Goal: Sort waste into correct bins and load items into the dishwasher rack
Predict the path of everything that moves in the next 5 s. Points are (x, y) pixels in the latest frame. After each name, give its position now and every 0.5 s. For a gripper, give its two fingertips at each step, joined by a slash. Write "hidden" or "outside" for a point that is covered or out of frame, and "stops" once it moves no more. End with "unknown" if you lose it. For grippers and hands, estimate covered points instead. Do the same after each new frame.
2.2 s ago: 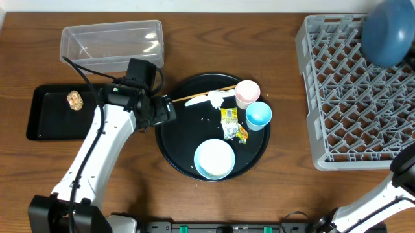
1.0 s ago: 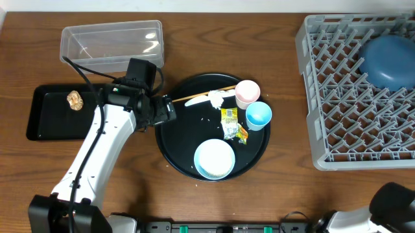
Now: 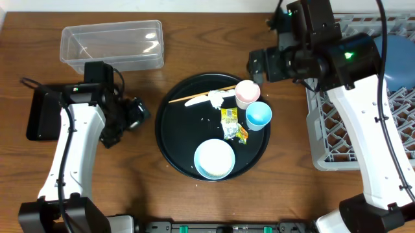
left gripper: (141, 106)/(147, 118) (185, 126)/(185, 142) (191, 133)/(191, 148) (196, 139)/(196, 155) (201, 144)/(201, 158) (201, 144)/(200, 159) (214, 153)/(209, 168) (237, 166)/(227, 181) (243, 168)/(231, 182) (239, 166)/(226, 179) (234, 166)/(225, 176)
right gripper: (253, 76)/(251, 61) (329, 52)/(333, 35) (337, 53)/(343, 36) (346, 54)/(352, 37) stops

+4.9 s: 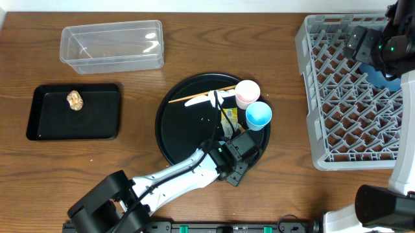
light blue bowl: (215, 159) (215, 159) (211, 156) (203, 143) (184, 125) (153, 111) hidden (77, 79) (82, 79) (87, 79) (89, 82)
left gripper: (235, 166)/(224, 177) (231, 168)/(226, 174) (227, 165)/(224, 169) (219, 152)/(216, 156) (200, 133)/(198, 137) (172, 113)/(171, 118) (141, 93)/(141, 96) (95, 76)/(98, 80) (86, 72)/(88, 77) (86, 71)/(86, 76) (84, 74)/(83, 78)

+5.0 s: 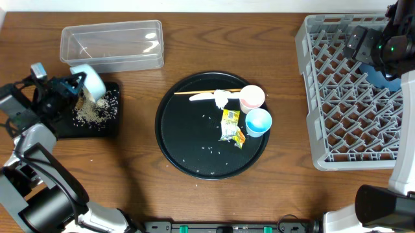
light blue bowl: (89, 82) (84, 85) (86, 88) (85, 89) (84, 89) (85, 89) (87, 89) (87, 77) (101, 54) (107, 58) (128, 86)
left gripper: (84, 74)/(83, 78) (78, 76)/(77, 80) (79, 78)/(78, 82) (78, 79)/(77, 83) (77, 80)/(76, 84) (77, 79)/(76, 83) (78, 80)/(77, 84) (78, 70)/(79, 73) (93, 49)/(95, 53) (103, 49)/(105, 53) (134, 77)/(135, 82)

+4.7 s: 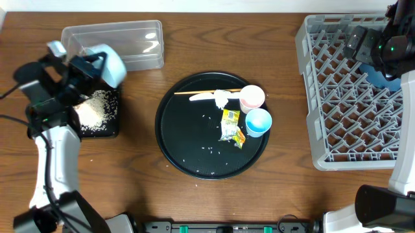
light blue bowl: (106, 65) (143, 100) (180, 124) (185, 127) (190, 129) (194, 131) stops
left gripper: (103, 54)/(105, 58) (154, 93)/(155, 97) (193, 116)/(193, 121) (197, 115)/(197, 124) (201, 114)/(202, 127) (191, 113)/(192, 129) (129, 118)/(135, 131) (104, 121)/(110, 133) (99, 114)/(106, 126) (82, 112)/(90, 124) (67, 118)/(75, 129)
right gripper: (346, 54)/(352, 37) (346, 54)/(352, 37) (346, 54)/(352, 37) (346, 54)/(352, 37) (346, 54)/(352, 37) (346, 54)/(352, 37) (343, 54)/(349, 38) (315, 61)/(314, 46) (236, 97)/(222, 85) (191, 138)/(175, 128) (185, 146)/(171, 139)

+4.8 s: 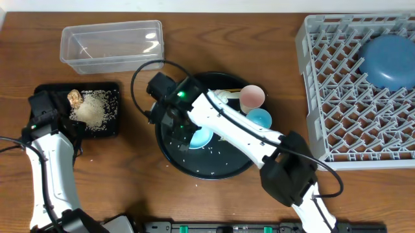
light blue bowl: (194, 130) (194, 130) (194, 130) (193, 130) (193, 131) (192, 127) (249, 84) (318, 43) (369, 53) (383, 59) (378, 60)
right gripper: (185, 147)/(171, 138) (185, 146)/(171, 139) (185, 145)/(171, 139) (185, 144)/(175, 143) (184, 143)/(179, 144) (182, 138)/(178, 140) (239, 93)/(237, 92) (310, 48)/(310, 44) (364, 54)/(365, 50) (376, 62)/(378, 58) (370, 66)/(372, 62)

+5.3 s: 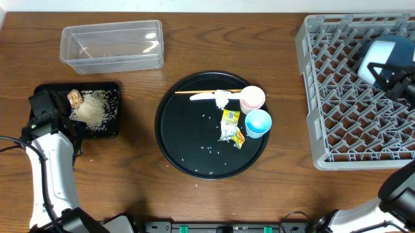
light blue bowl: (376, 62) (366, 73) (366, 76) (355, 67) (355, 68) (355, 68) (357, 69) (359, 70) (361, 71) (363, 72) (356, 67)
right gripper: (368, 67)/(370, 64) (360, 75)/(362, 72) (359, 78)/(361, 74) (361, 77)/(362, 73) (368, 78)/(369, 75) (361, 84)/(363, 79) (361, 89)/(364, 83) (361, 92)/(365, 86) (361, 92)/(366, 85) (359, 93)/(364, 87) (355, 96)/(359, 89)

